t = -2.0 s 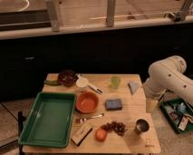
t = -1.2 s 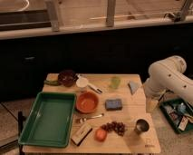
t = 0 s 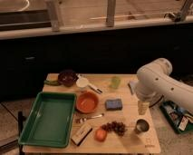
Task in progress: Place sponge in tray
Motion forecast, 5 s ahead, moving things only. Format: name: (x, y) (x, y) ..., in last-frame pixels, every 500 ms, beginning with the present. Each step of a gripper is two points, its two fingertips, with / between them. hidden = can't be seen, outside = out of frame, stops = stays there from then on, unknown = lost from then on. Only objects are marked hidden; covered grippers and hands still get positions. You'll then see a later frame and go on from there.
robot's right gripper: (141, 115)/(135, 93) (134, 117)/(126, 95) (128, 121)/(119, 99) (122, 123)/(112, 103) (118, 124)/(107, 104) (113, 126)/(104, 106) (110, 125)/(102, 107) (109, 125)/(101, 107) (108, 125)/(100, 107) (107, 124)/(99, 107) (106, 124)/(99, 107)

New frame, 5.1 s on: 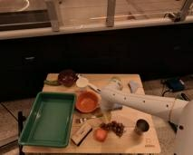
robot's right gripper: (106, 123)/(99, 107) (105, 123)/(98, 107) (105, 123)/(98, 107) (104, 123)/(97, 107) (104, 122)/(97, 107) (104, 123)/(96, 106) (106, 121)/(98, 103) (107, 119)/(100, 102) (108, 118)/(101, 101) (113, 117)/(106, 99) (116, 116)/(110, 99)

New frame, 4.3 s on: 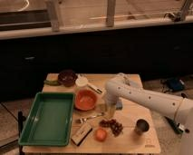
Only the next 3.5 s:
robot's right gripper: (111, 117)/(104, 100) (115, 116)/(108, 98) (116, 113)/(113, 102) (115, 108)/(115, 107) (116, 108)/(116, 107) (117, 108)/(116, 107) (117, 103)/(117, 102) (113, 102)/(113, 101)

